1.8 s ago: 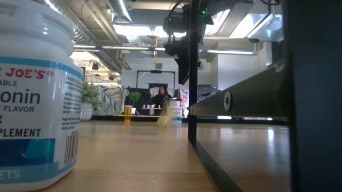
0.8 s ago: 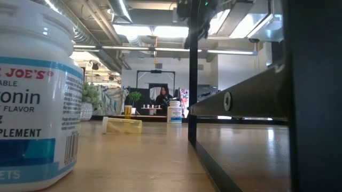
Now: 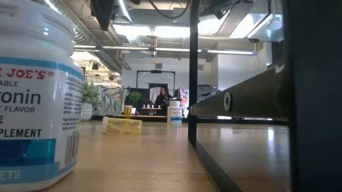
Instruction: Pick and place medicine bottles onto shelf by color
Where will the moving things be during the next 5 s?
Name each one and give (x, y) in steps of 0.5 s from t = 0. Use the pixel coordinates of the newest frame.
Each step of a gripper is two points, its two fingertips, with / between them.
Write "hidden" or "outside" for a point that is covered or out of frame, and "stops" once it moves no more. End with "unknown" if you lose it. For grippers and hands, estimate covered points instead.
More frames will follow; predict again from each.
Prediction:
translucent yellow pill bottle with white cap: (122, 126) (122, 126) (122, 126) (122, 126) (122, 126) (122, 126) (122, 126) (118, 126) (114, 125) (121, 119) (144, 86)
robot's left gripper: (108, 31)/(110, 22) (98, 34)/(100, 26) (103, 47)/(105, 38) (102, 78)/(105, 71) (121, 79)/(122, 71) (132, 96)/(130, 89) (140, 115)/(139, 111) (135, 127)/(136, 124) (134, 133)/(134, 131) (134, 131)/(134, 130) (169, 91)/(170, 88)
robot's right gripper: (212, 6)/(211, 7) (224, 2)/(223, 3) outside outside (212, 7)/(212, 7) stops

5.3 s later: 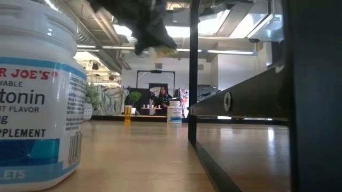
translucent yellow pill bottle with white cap: (164, 52) (164, 28) (164, 3) (168, 10) (172, 17) (173, 19) stops
robot's left gripper: (175, 52)/(177, 48) outside (167, 6)/(168, 0) (167, 11)/(168, 6) (172, 23)/(173, 18) (173, 25)/(174, 20) stops
robot's right gripper: (216, 1)/(216, 2) outside outside outside (185, 2)/outside (179, 4)/outside (178, 15)/(177, 9) (178, 15)/(177, 9) (176, 13)/(176, 8) (177, 12)/(177, 7) (176, 10)/(177, 5)

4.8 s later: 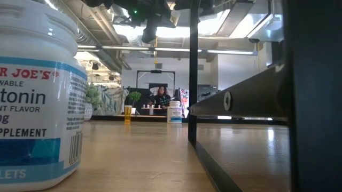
translucent yellow pill bottle with white cap: (174, 18) (174, 17) (174, 17) (174, 17) (173, 17) (172, 18) (172, 20) (168, 21) stops
robot's left gripper: (175, 23)/(175, 19) (175, 22)/(175, 18) (175, 23)/(175, 18) (175, 23)/(175, 18) (175, 23)/(175, 18) (175, 23)/(175, 19) (174, 24)/(175, 20) (168, 27)/(168, 23) (165, 28)/(166, 24) (167, 28)/(167, 23) (167, 27)/(168, 22)
robot's right gripper: (175, 9)/(176, 4) (177, 14)/(177, 8) (175, 20)/(176, 13) (175, 18)/(176, 12) (175, 18)/(176, 13) (174, 16)/(175, 11) (172, 15)/(172, 9) (176, 18)/(176, 11) (170, 25)/(170, 17) stops

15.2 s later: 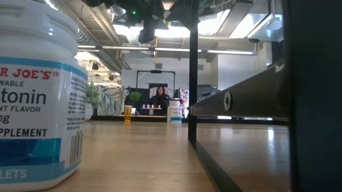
translucent yellow pill bottle with white cap: (166, 18) (166, 18) (166, 19) (166, 19) (167, 18) (167, 16) (168, 15) (169, 14) (171, 15) (176, 15) (176, 15)
robot's left gripper: (168, 28)/(169, 21) (168, 28)/(169, 21) (168, 28)/(169, 21) (168, 28)/(169, 21) (169, 28)/(170, 21) (171, 26)/(171, 19) (172, 22)/(172, 15) stops
robot's right gripper: (168, 19)/(169, 14) (168, 19)/(169, 14) (169, 20)/(171, 15) (167, 18)/(168, 13) (167, 19)/(168, 14) (168, 18)/(169, 13) (168, 16)/(170, 11) (170, 15)/(172, 10) (173, 17)/(175, 12) (179, 20)/(181, 15) (178, 20)/(180, 15)

